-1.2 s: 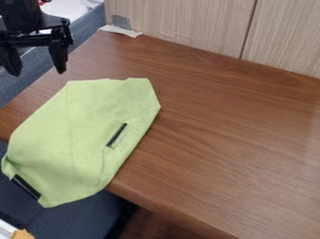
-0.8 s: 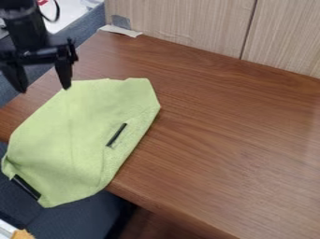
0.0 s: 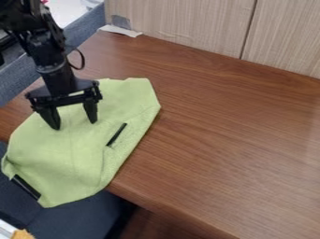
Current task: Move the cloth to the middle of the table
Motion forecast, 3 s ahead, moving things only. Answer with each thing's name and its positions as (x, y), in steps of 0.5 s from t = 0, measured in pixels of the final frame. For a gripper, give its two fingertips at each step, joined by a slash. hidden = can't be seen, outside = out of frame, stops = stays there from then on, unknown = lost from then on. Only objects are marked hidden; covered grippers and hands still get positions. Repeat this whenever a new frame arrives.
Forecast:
light green cloth: (80, 138) (82, 136) (127, 129) (170, 129) (178, 135) (178, 140) (178, 140)
black robot gripper: (57, 130)/(94, 123) (64, 126)/(98, 121) (114, 116)/(147, 115) (157, 115)/(190, 118) (163, 104)/(200, 107) (162, 90)/(201, 92) (155, 74)/(195, 74)

